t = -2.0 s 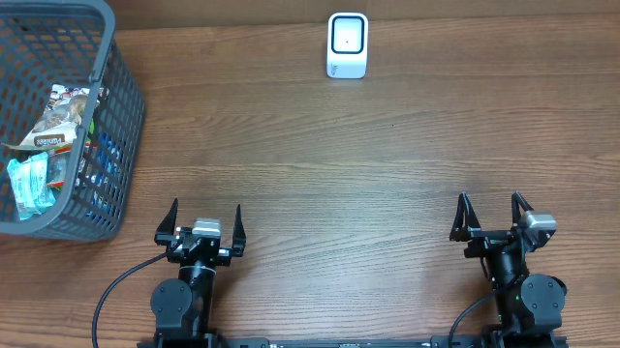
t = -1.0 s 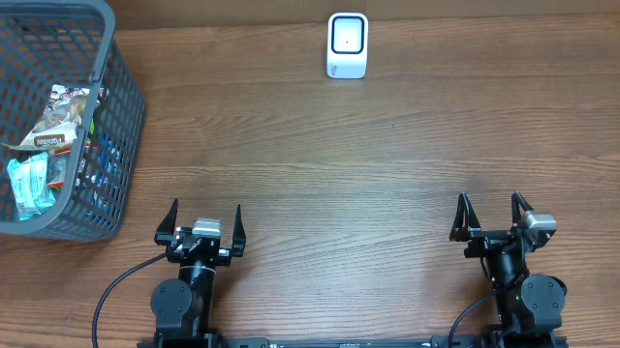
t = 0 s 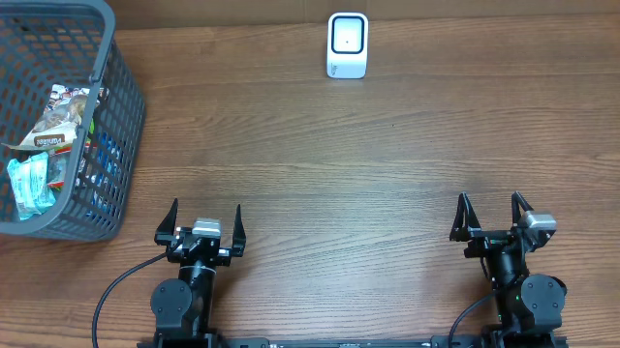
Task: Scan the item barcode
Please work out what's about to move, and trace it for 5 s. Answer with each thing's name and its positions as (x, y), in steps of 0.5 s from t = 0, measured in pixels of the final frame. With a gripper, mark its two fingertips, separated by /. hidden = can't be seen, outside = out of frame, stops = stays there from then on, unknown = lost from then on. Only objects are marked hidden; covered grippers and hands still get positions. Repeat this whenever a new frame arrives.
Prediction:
robot's left gripper: (179, 201)/(232, 206) (179, 201)/(232, 206) (179, 201)/(232, 206) (181, 199)/(234, 205) (174, 190)/(232, 198) (153, 119)/(219, 134) (135, 28)/(206, 46) (124, 24)/(193, 32) outside/(21, 61) (8, 145)/(48, 107) (47, 156)/(77, 123)
robot's right gripper: (462, 195)/(511, 194) (462, 195)/(511, 194) (462, 195)/(511, 194) (461, 194)/(510, 192) (464, 192)/(516, 186) (476, 152)/(535, 147) (472, 111)/(534, 106) (442, 107)/(495, 103) (440, 120)/(491, 117) (437, 129)/(486, 128) (435, 129)/(484, 130)

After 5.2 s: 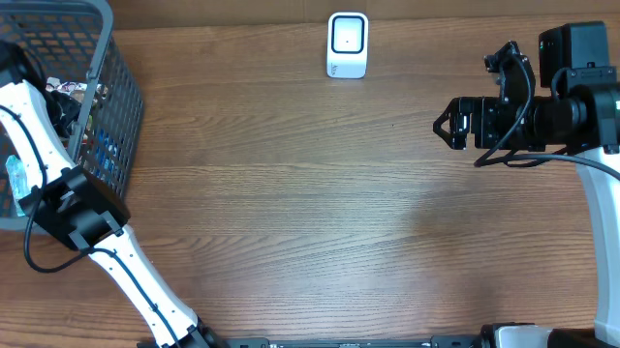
robot's left gripper: (61, 145)/(80, 125) (74, 132)/(74, 132) outside outside/(21, 65) (45, 86)/(45, 86) (76, 41)/(76, 41) (191, 6)/(191, 6) (195, 2)/(195, 1) (195, 4)/(195, 3) (184, 3)/(184, 3) (180, 4)/(180, 4)
robot's right gripper: (435, 130)/(484, 130) (435, 130)/(484, 130) (435, 130)/(484, 130) (435, 130)/(484, 130) (435, 129)/(484, 130) (435, 129)/(484, 129) (435, 129)/(484, 129) (438, 129)/(481, 129) (438, 128)/(481, 129) (441, 128)/(478, 129) (460, 126)/(460, 126)

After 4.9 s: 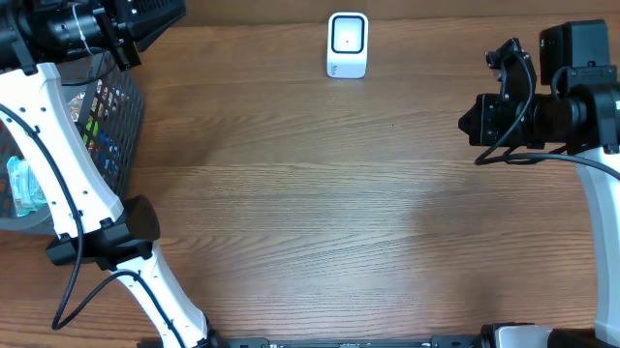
robot's left gripper: (180, 4)/(180, 4) outside (52, 12)/(52, 12) outside (44, 118)/(81, 91) (77, 118)/(115, 95) (81, 126)/(115, 100) (30, 109)/(71, 77) (48, 124)/(91, 104) (70, 126)/(99, 114) (90, 134)/(115, 121)
robot's right gripper: (460, 126)/(460, 126) (460, 125)/(460, 125) (453, 125)/(467, 126) (443, 124)/(476, 128) (441, 127)/(478, 131) (441, 131)/(478, 136) (441, 131)/(479, 136) (441, 131)/(479, 136) (441, 136)/(479, 141) stops

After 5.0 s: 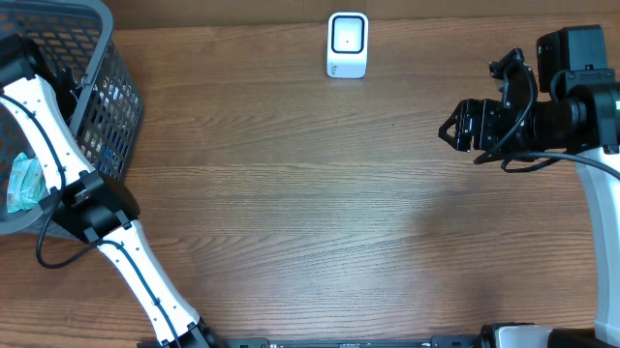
beige and brown snack pouch: (72, 113) (72, 113) (73, 117) (74, 117) (76, 113) (76, 84) (102, 56) (241, 87) (279, 157) (289, 182) (289, 184)
robot's left gripper: (89, 133)/(113, 121) (85, 128)/(111, 114) (88, 121)/(113, 105) (110, 113)/(111, 112) (105, 111)/(106, 110) (37, 55)/(39, 54) (98, 20)/(101, 19) (254, 92)/(256, 92) (288, 150)/(289, 150) (271, 119)/(294, 116) (58, 46)/(108, 27)

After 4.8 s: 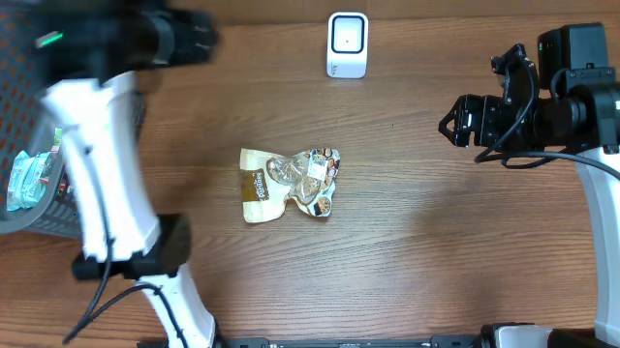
beige and brown snack pouch: (289, 184) (289, 184) (289, 184) (289, 184) (289, 184) (289, 184) (289, 184) (289, 184) (289, 184) (285, 184) (271, 178)
green and clear snack bag: (75, 157) (75, 157) (75, 155) (75, 154) (72, 150) (66, 143) (14, 81) (124, 62) (294, 113) (334, 162) (335, 170)
robot's left gripper: (156, 42)/(198, 33) outside/(26, 111) (30, 188)/(56, 156) (53, 197)/(79, 163) (83, 178)/(84, 176) (79, 175)/(79, 175) outside (123, 99)/(123, 99) (274, 129)/(274, 129) (313, 160)/(317, 161) (269, 128)/(304, 130)

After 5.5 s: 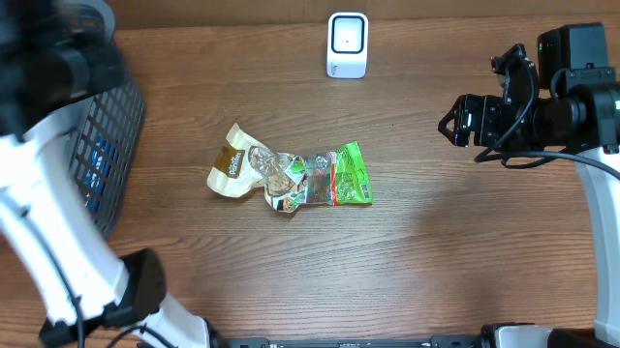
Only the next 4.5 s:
beige and brown snack pouch: (257, 172) (257, 172) (257, 172) (257, 172) (257, 172) (257, 172) (253, 174) (248, 176) (243, 179) (242, 179)
blue Oreo pack: (96, 174) (96, 174) (96, 174) (91, 174) (79, 166) (37, 114) (127, 139) (217, 164) (288, 180) (287, 174)
robot's left gripper: (66, 80)/(107, 62) outside/(25, 137) (59, 176)/(85, 154) (96, 177)/(117, 163) (89, 159)/(93, 157) (28, 82)/(32, 80) (206, 85)/(211, 84) (290, 152)/(294, 152) (270, 154)/(295, 154) (93, 94)/(130, 79)

